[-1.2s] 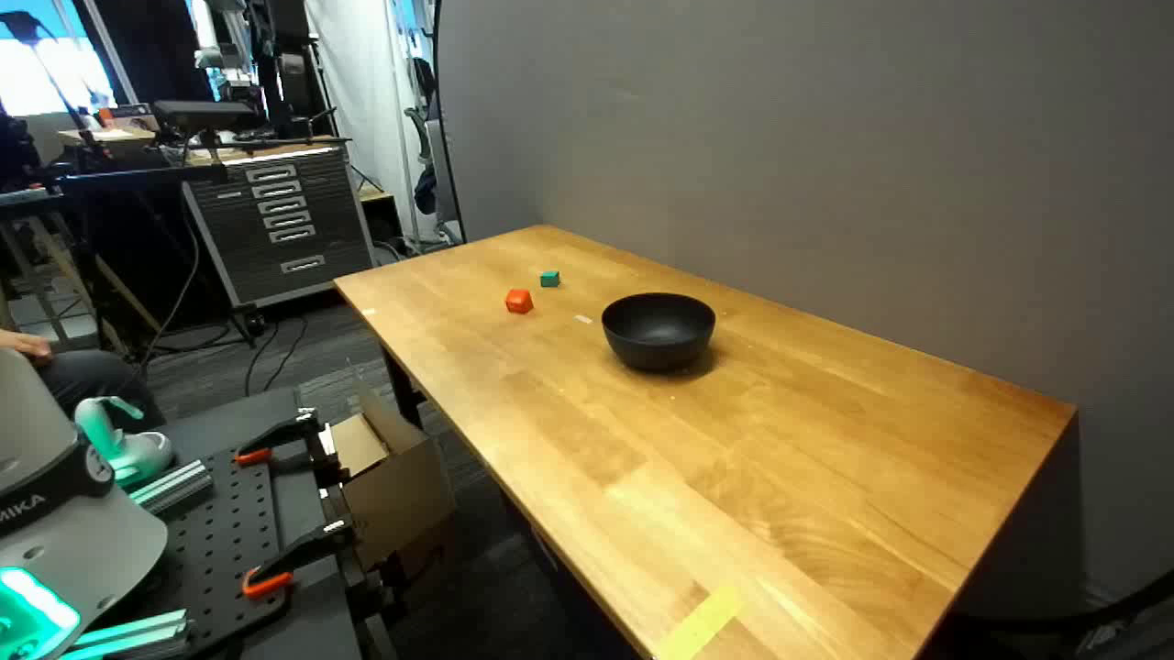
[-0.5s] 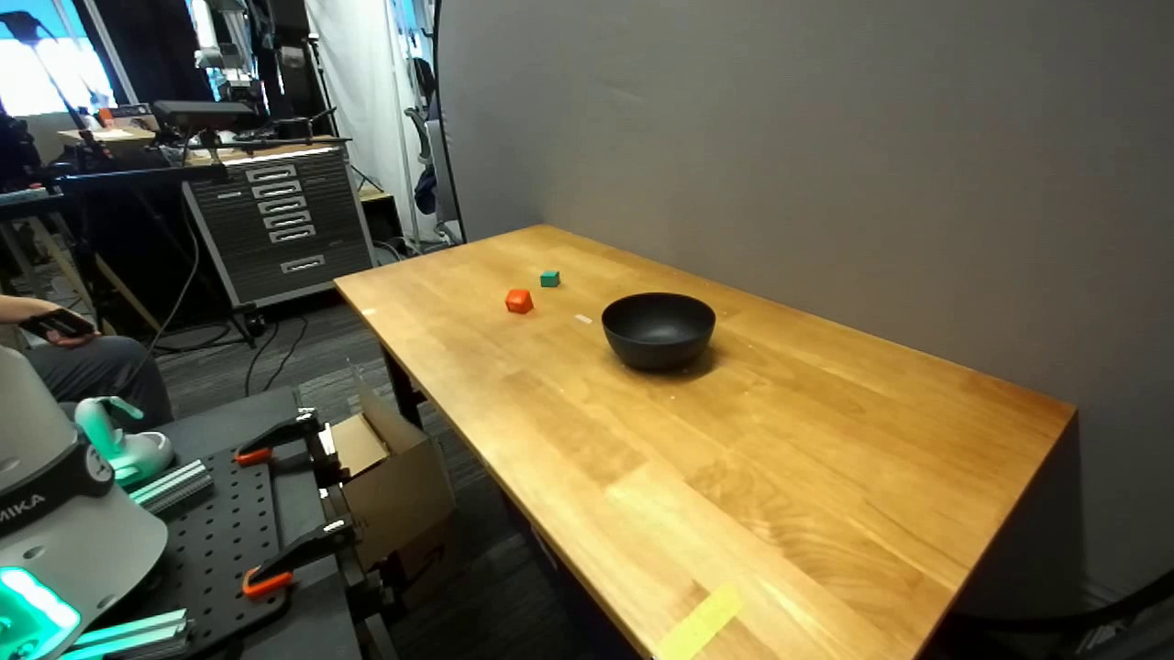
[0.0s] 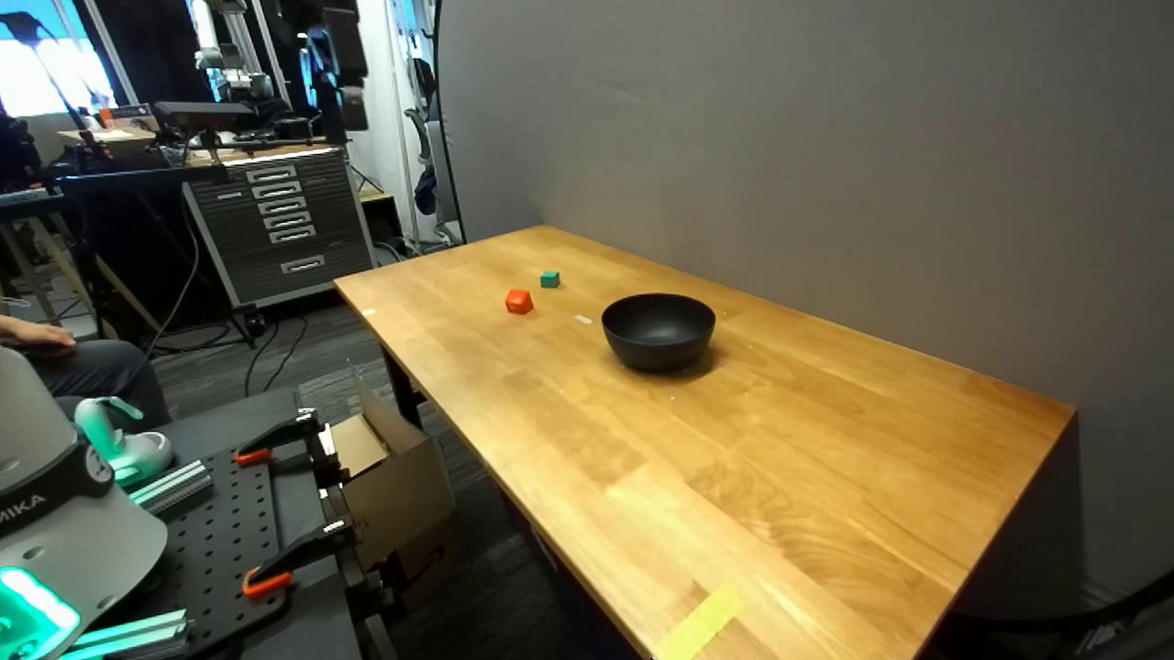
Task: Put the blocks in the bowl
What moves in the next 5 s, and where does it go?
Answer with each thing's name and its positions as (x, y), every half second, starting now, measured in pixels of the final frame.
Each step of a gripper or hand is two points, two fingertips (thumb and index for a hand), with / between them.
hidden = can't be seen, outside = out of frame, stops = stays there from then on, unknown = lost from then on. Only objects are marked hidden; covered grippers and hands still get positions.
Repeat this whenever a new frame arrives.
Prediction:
red block: (519, 301) (519, 301) (519, 301) (519, 301) (519, 301) (519, 301) (533, 290) (562, 259) (596, 236) (638, 301) (670, 329)
hand on the left: outside outside (19, 225)/(43, 225) (25, 232)/(49, 233) (17, 240)/(39, 242) (6, 250)/(26, 252) outside outside (6, 274)/(26, 269) (15, 265)/(42, 265) (47, 217)/(68, 210)
hand on the right: (61, 332)/(75, 343) (65, 327)/(84, 337) (74, 325)/(92, 336) stops
gripper: (360, 129)/(341, 143) (468, 222)/(435, 220) (506, 280)/(472, 273) (535, 295)/(499, 288) (538, 300)/(503, 290) (533, 303)/(509, 296) (541, 295)/(526, 290) (575, 232)/(562, 234) (606, 224)/(595, 228) (648, 257)/(633, 258) (615, 253)/(591, 243)

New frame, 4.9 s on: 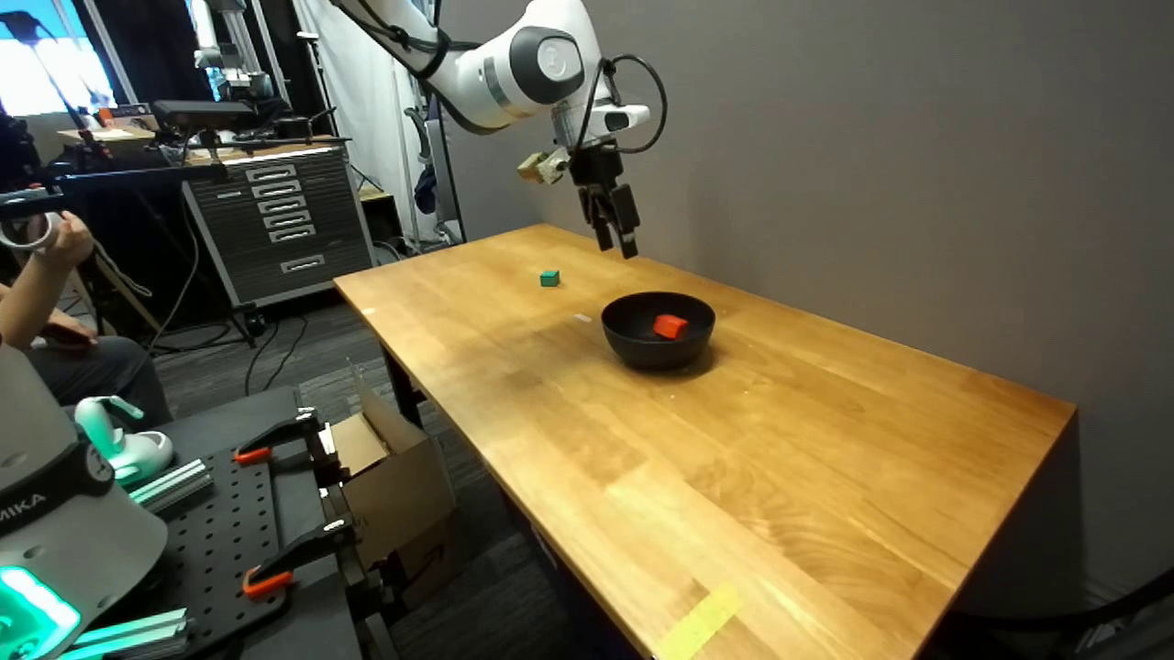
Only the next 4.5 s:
green block: (550, 279) (550, 279) (550, 279) (550, 279) (551, 279) (564, 274) (609, 247) (626, 283) (637, 341) (637, 341)
hand on the left: (37, 220)/(59, 214) (74, 209)/(91, 198) (82, 208)/(100, 197) (88, 203)/(103, 194) (79, 210)/(98, 201) (26, 229)/(48, 218) outside outside outside outside
gripper: (631, 257)/(608, 250) (579, 250)/(554, 234) (570, 268)/(544, 252) (562, 280)/(530, 269) (568, 282)/(538, 277) (570, 284)/(555, 282) (626, 249)/(612, 251) (623, 271)/(608, 274) (564, 265)/(541, 267) (482, 225)/(463, 219)

